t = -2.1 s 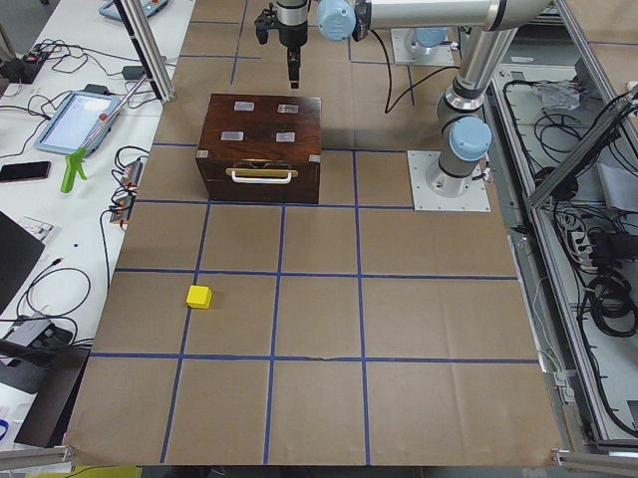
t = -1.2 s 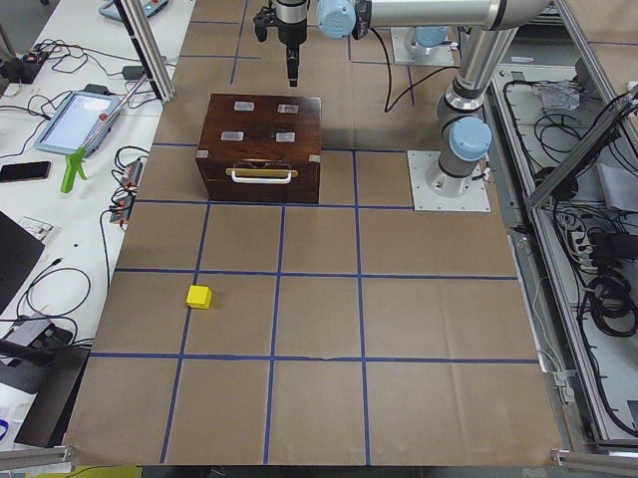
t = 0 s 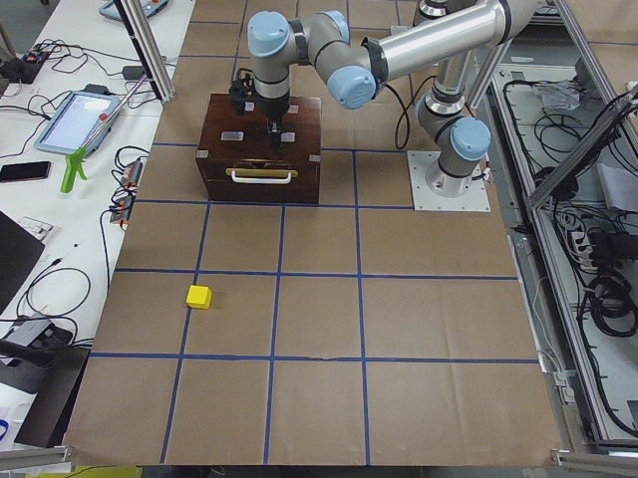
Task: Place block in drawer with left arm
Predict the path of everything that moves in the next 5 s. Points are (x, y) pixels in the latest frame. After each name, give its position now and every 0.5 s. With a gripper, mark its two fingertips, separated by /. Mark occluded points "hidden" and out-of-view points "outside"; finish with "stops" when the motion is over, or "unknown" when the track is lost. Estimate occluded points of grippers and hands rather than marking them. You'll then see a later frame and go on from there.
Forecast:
wooden drawer with white handle: (260, 156) (260, 156) (260, 156) (260, 156) (260, 157) (260, 159) (259, 163) (259, 173) (258, 183) (257, 190) (257, 192)
robot's left gripper: (277, 151)/(277, 125) (275, 187)/(275, 156) (278, 197)/(277, 166) (273, 200)/(273, 171) (269, 207)/(269, 178) (263, 209)/(265, 180) (262, 213)/(263, 185) (263, 229)/(265, 201) (267, 243)/(268, 214) (267, 252)/(269, 223) (268, 255)/(271, 225)

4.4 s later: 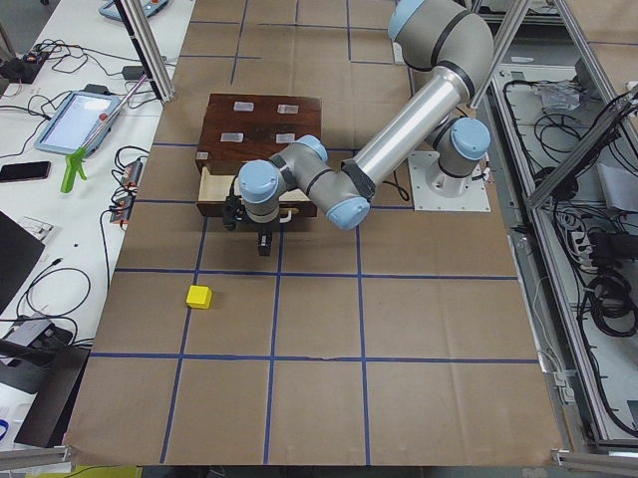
yellow block: (199, 297) (199, 297) (199, 297) (199, 297) (199, 297) (199, 297) (199, 297) (199, 297) (200, 297) (200, 298) (212, 283)
robot's left gripper: (267, 250)/(269, 221) (268, 255)/(271, 226) (266, 250)/(269, 221) (244, 262)/(248, 231) (217, 285)/(223, 253) (194, 307)/(202, 274) (188, 310)/(196, 278) (189, 302)/(198, 272) (193, 311)/(202, 283) (196, 309)/(202, 290) (199, 306)/(204, 288)

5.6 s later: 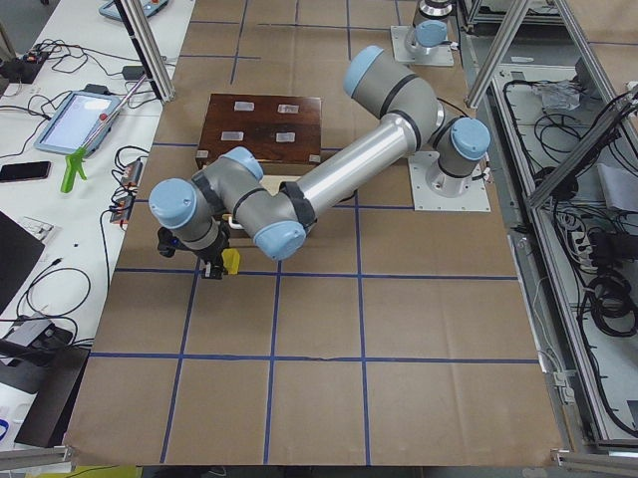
yellow block: (229, 261) (245, 228) (261, 194) (271, 175) (271, 181) (270, 188) stops
robot's left gripper: (227, 270)/(230, 251) (256, 219)/(257, 201) (266, 182)/(266, 167) (271, 186)/(271, 171) (269, 193)/(269, 178) (268, 197)/(268, 173) (264, 189)/(265, 164) (274, 162)/(273, 137) (283, 117)/(281, 94) (294, 92)/(292, 72) (305, 85)/(304, 65)

